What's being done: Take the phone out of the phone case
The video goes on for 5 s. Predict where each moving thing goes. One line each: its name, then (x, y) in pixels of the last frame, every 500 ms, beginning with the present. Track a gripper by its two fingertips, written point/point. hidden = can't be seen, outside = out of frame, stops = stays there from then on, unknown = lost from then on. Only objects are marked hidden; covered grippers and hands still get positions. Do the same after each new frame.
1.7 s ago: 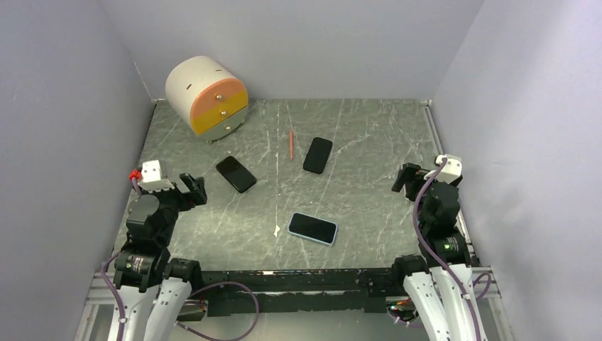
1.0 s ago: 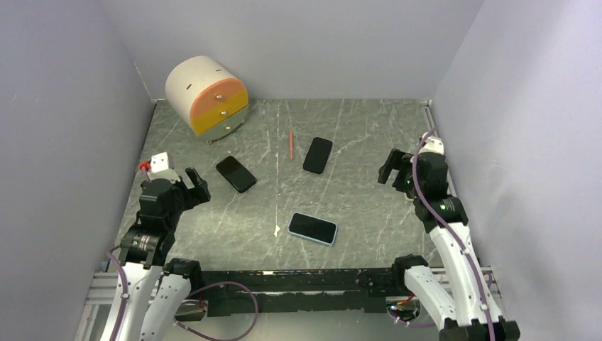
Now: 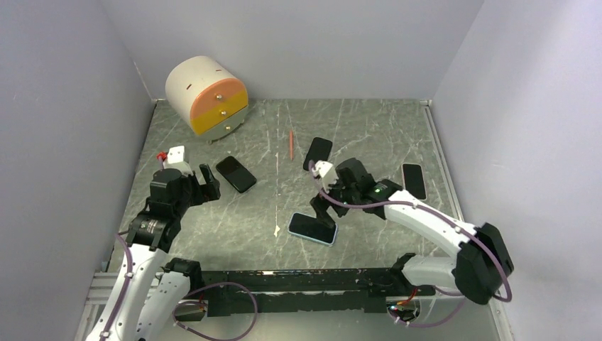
phone in light blue case: (312, 229) (312, 229) (312, 229) (311, 228) (308, 220) (301, 199) (294, 188) (287, 184) (280, 174) (274, 162) (270, 151)
robot's left gripper: (190, 187)/(217, 182) (190, 187)/(218, 182) (191, 186)/(218, 182) (196, 187)/(222, 182) (224, 193)/(244, 185) (255, 190)/(272, 182) (268, 182)/(282, 174) (275, 178)/(284, 173) (281, 174)/(282, 174) (268, 162)/(269, 161) (266, 144)/(266, 143)
robot's right gripper: (318, 219)/(333, 199) (313, 241)/(317, 215) (311, 243)/(314, 217) (308, 239)/(311, 218) (301, 225)/(310, 207) (293, 208)/(308, 195) (283, 188)/(299, 176) (275, 187)/(291, 175) (272, 185)/(287, 172) (287, 164)/(305, 152) (289, 168)/(303, 158)

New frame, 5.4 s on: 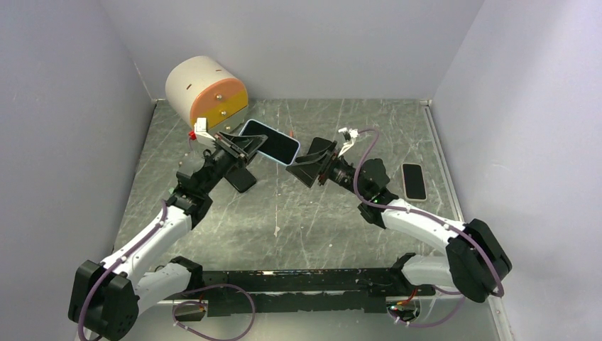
phone in light blue case: (270, 142) (270, 140) (269, 139) (264, 138) (261, 138) (258, 138) (256, 137) (257, 133) (258, 135) (258, 142) (259, 148)
robot's left gripper: (265, 137)/(266, 136) (266, 135)/(266, 134) (267, 134)/(267, 132) (260, 132)/(260, 131) (255, 130)/(255, 129) (253, 132)/(253, 131) (253, 131)/(252, 129) (254, 128)/(253, 127) (260, 134)/(260, 134) (262, 138)/(262, 138) (262, 142)/(262, 143)
robot's right gripper: (287, 166)/(296, 158) (286, 161)/(288, 156) (287, 162)/(287, 159) (284, 165)/(285, 161) (284, 172)/(286, 158) (268, 167)/(268, 156) (269, 161)/(269, 156) (270, 161)/(271, 157) (285, 160)/(287, 149) (290, 177)/(290, 159) (278, 178)/(277, 164)

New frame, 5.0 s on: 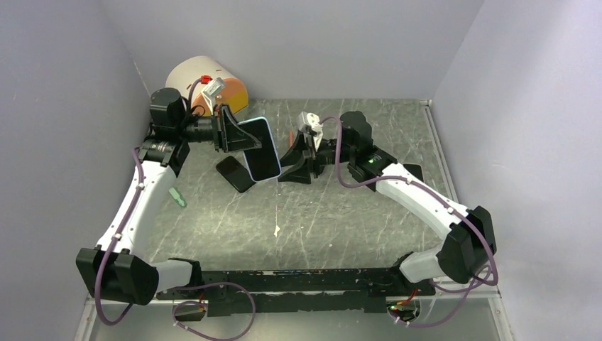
phone in light blue case: (259, 149) (257, 154) (256, 160) (257, 165) (254, 164) (253, 163) (254, 164) (255, 163) (254, 163) (252, 160) (255, 158)
robot's left gripper: (262, 142)/(262, 143) (262, 146)/(262, 147) (261, 153)/(261, 154) (262, 162)/(262, 164) (259, 159)/(259, 160) (259, 156)/(259, 158) (261, 157)/(261, 158) (262, 155)/(262, 157) (261, 156)/(261, 158) (258, 152)/(258, 154) (261, 149)/(261, 151)
robot's right gripper: (278, 178)/(276, 165) (276, 179)/(275, 175) (272, 186)/(270, 182) (269, 184)/(266, 173) (269, 191)/(266, 174) (268, 192)/(265, 180) (269, 189)/(267, 182) (269, 189)/(267, 183) (270, 185)/(269, 179) (277, 185)/(274, 171) (273, 183)/(271, 174)

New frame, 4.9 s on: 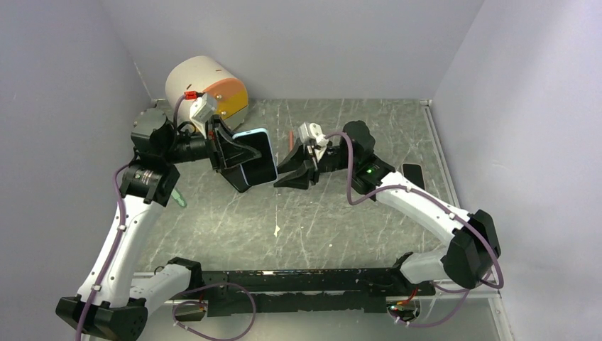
phone in light blue case: (255, 157) (257, 159) (257, 155) (258, 165) (260, 168) (261, 164) stops
robot's left gripper: (260, 149)/(261, 151) (263, 152)/(263, 154) (263, 150)/(263, 152) (264, 155)/(264, 157) (267, 163)/(267, 165) (268, 155)/(268, 157) stops
robot's right gripper: (274, 184)/(271, 173) (273, 181)/(273, 180) (274, 177)/(274, 175) (275, 181)/(274, 180) (278, 159)/(277, 155) (289, 177)/(289, 163) (282, 187)/(280, 174) (281, 188)/(279, 175) stops

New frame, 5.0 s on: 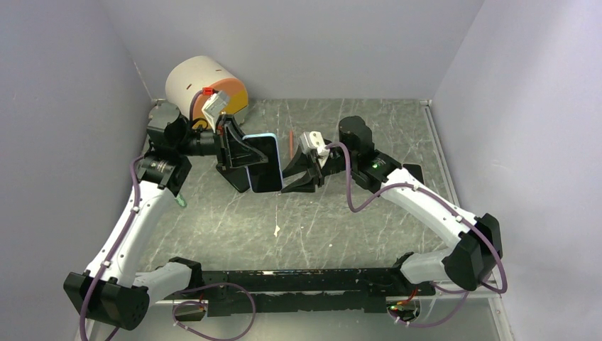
phone in light blue case: (262, 163) (263, 163) (263, 163) (262, 163) (262, 164) (261, 159) (257, 155) (256, 147) (256, 143) stops
robot's left gripper: (269, 155)/(268, 157) (269, 156)/(269, 157) (269, 156)/(269, 158) (269, 156)/(269, 158) (270, 157)/(270, 159) (267, 153)/(268, 154) (257, 144)/(258, 144) (254, 134)/(256, 134) (255, 130)/(256, 130) stops
robot's right gripper: (280, 191)/(277, 179) (281, 191)/(277, 179) (280, 188)/(278, 182) (277, 186)/(276, 179) (274, 180)/(274, 174) (283, 172)/(284, 161) (285, 167)/(291, 155) (279, 163)/(283, 160) (276, 160)/(280, 158) (277, 157)/(282, 154) (277, 156)/(282, 153)

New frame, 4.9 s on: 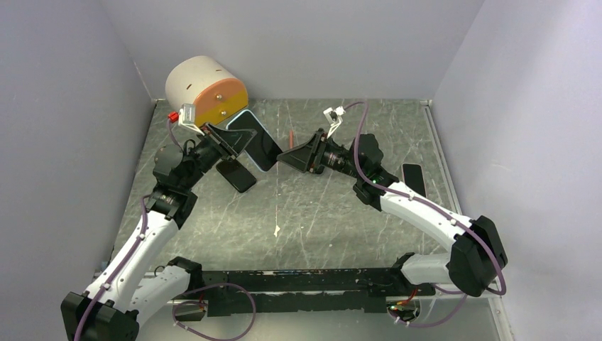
phone in light blue case: (255, 140) (254, 136) (254, 131) (260, 122) (267, 112) (269, 111) (267, 112) (269, 107) stops
robot's left gripper: (254, 130)/(255, 130) (256, 127)/(257, 127) (255, 121)/(255, 121) (251, 131)/(258, 133) (246, 140)/(257, 144) (263, 144)/(271, 147) (270, 145)/(277, 148) (271, 142)/(277, 143) (271, 140)/(275, 139) (270, 137)/(275, 137) (270, 134)/(274, 134)
robot's right gripper: (277, 156)/(282, 153) (275, 154)/(278, 151) (270, 144)/(270, 143) (271, 145)/(271, 144) (282, 127)/(282, 127) stops

